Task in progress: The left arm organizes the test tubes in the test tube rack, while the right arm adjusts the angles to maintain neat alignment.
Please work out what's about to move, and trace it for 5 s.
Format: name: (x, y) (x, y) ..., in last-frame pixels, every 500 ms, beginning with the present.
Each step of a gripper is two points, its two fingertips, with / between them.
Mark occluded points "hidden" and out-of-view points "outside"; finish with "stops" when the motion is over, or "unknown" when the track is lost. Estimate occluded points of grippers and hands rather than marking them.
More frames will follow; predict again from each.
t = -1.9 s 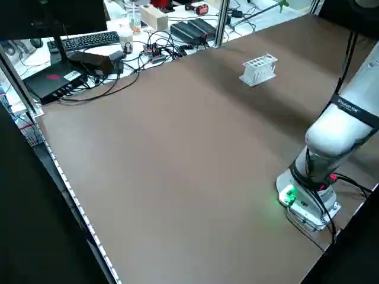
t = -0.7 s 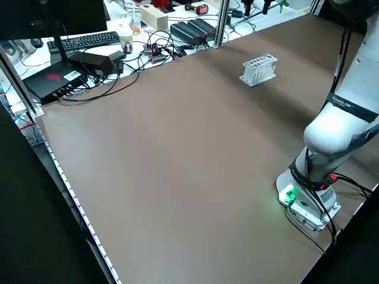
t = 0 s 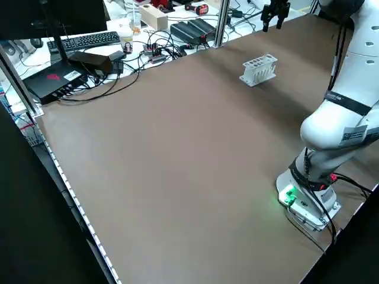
left gripper: (265, 31)/(278, 28) (267, 41)/(279, 37) (268, 49)/(279, 44) (266, 55)/(275, 50) (265, 59)/(273, 55) (265, 60)/(272, 57) (265, 61)/(271, 58) (264, 61)/(271, 58) stops

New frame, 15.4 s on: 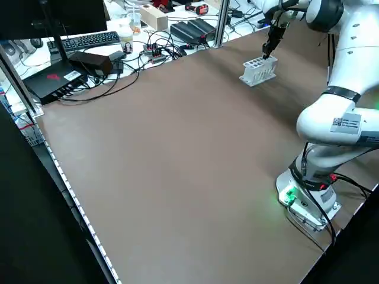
clear test tube: (264, 64) (264, 63) (264, 62) (265, 61) (266, 57) (268, 52) (269, 49) (267, 48) (264, 48) stops
left gripper: (264, 59)/(267, 58) (264, 58)/(267, 57) (265, 57)/(268, 56) (265, 55)/(268, 54) (267, 50)/(270, 49) (269, 45)/(272, 44) (270, 42)/(273, 41) (268, 41)/(271, 40) (265, 40)/(268, 39) stops

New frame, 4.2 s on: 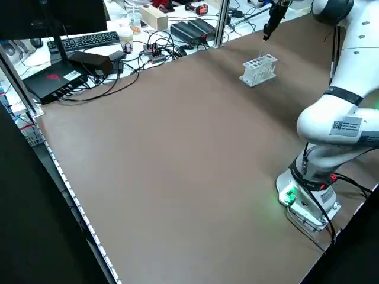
clear test tube: (262, 47) (263, 49) (263, 50) (262, 53) (261, 57) (259, 61) stops
left gripper: (264, 40)/(267, 39) (264, 42)/(267, 41) (264, 43)/(267, 42) (264, 44)/(267, 43) (263, 45)/(268, 42) (262, 45)/(270, 40) (257, 35)/(268, 30) (248, 18)/(262, 15) (236, 16)/(253, 12) (224, 14)/(245, 9) (214, 13)/(238, 7)

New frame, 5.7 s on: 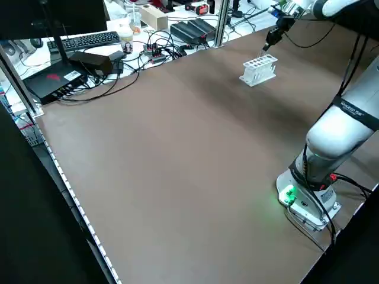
right gripper: (263, 49)/(265, 51) (257, 50)/(259, 51) (255, 50)/(257, 52) (255, 51)/(257, 52) (255, 51)/(258, 53) (256, 51)/(258, 53) (256, 51)/(259, 53) (258, 50)/(260, 52) (260, 47)/(262, 49) (268, 35)/(271, 36) (291, 7)/(294, 8)

